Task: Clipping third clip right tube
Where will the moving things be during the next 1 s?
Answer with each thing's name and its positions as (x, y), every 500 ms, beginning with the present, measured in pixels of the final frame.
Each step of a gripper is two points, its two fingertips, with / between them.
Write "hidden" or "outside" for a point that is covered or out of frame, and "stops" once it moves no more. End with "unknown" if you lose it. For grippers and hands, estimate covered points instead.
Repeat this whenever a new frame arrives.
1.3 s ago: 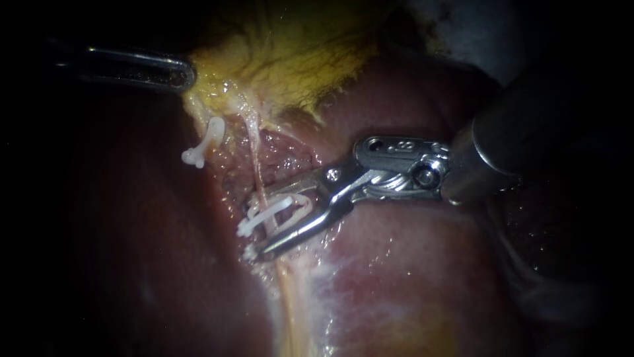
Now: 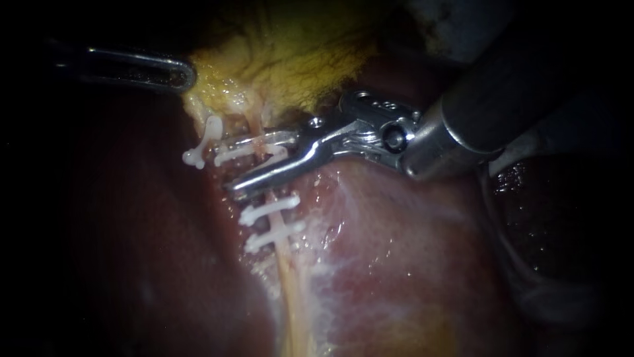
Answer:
white plastic surgical clip: (254, 162) (248, 149) (247, 145)
right gripper (clip applier): (215, 151)/(229, 190) (211, 149)/(217, 170) (208, 151)/(211, 161)

